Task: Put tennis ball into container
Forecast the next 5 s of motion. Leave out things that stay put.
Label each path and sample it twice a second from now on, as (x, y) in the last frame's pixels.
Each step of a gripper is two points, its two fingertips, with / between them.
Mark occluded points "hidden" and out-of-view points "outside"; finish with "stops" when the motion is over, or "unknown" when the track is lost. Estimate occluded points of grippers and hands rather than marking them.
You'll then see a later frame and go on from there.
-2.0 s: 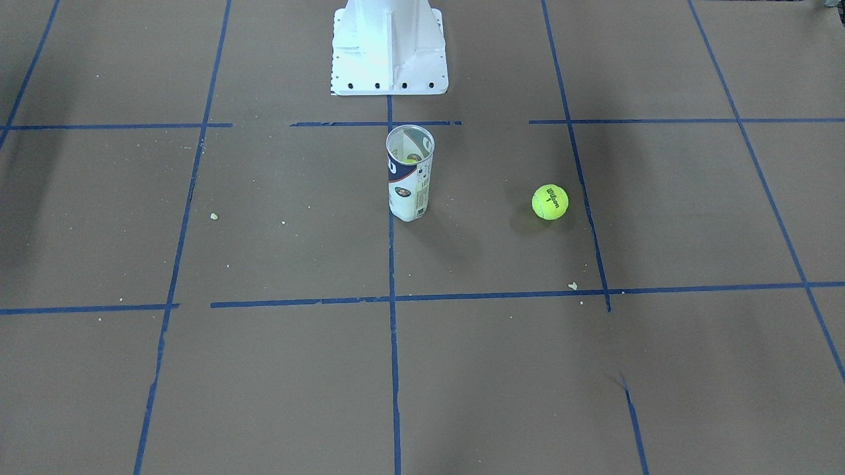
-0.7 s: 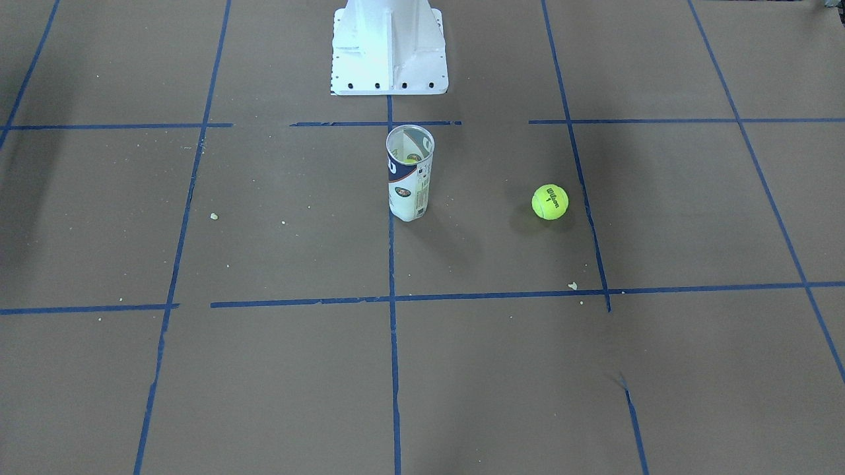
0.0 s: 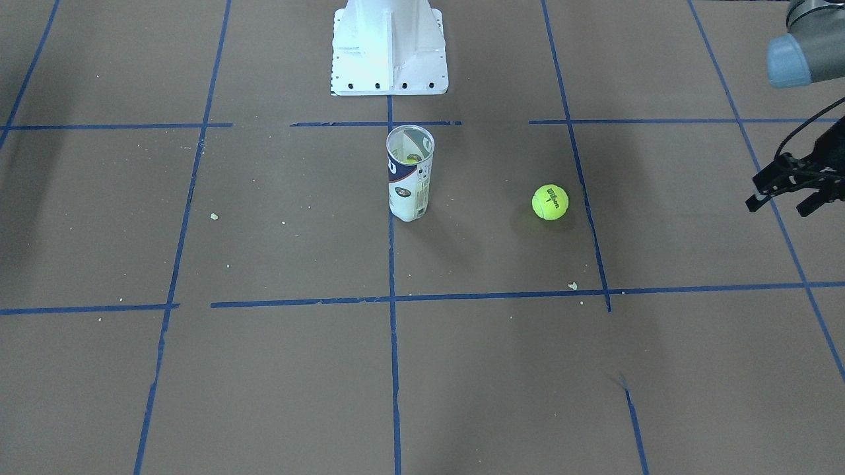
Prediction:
yellow tennis ball: (549, 202) (549, 202) (549, 202) (549, 202) (550, 199) (550, 194) (523, 175) (478, 146) (444, 131) (428, 141) (412, 150)
robot's left gripper: (799, 213)/(751, 208) (682, 210)/(639, 211) (606, 209)/(565, 213) (573, 209)/(533, 213) (567, 207)/(528, 211) (559, 204)/(531, 207) (555, 185)/(524, 189) (514, 143)/(479, 149) (443, 133)/(408, 145) (428, 134)/(394, 147) (435, 127)/(391, 143)

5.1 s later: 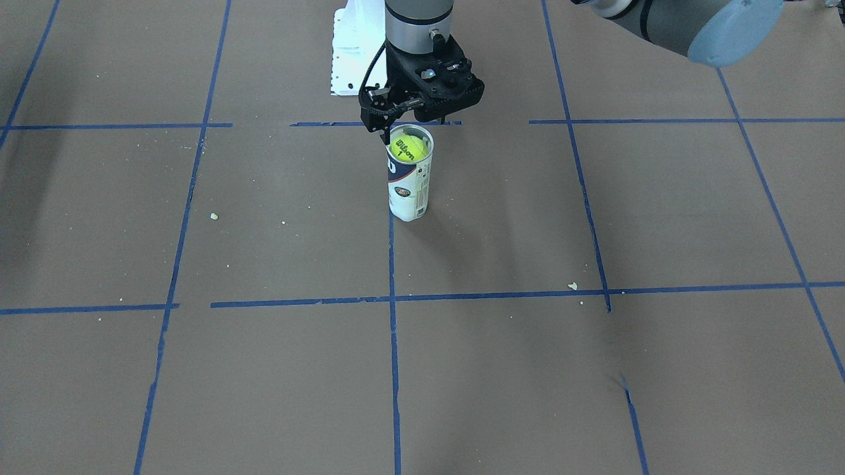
robot's left gripper: (437, 124)/(389, 141) (476, 114)/(423, 125) (608, 160)/(548, 163) (820, 204)/(756, 195) outside outside outside stops

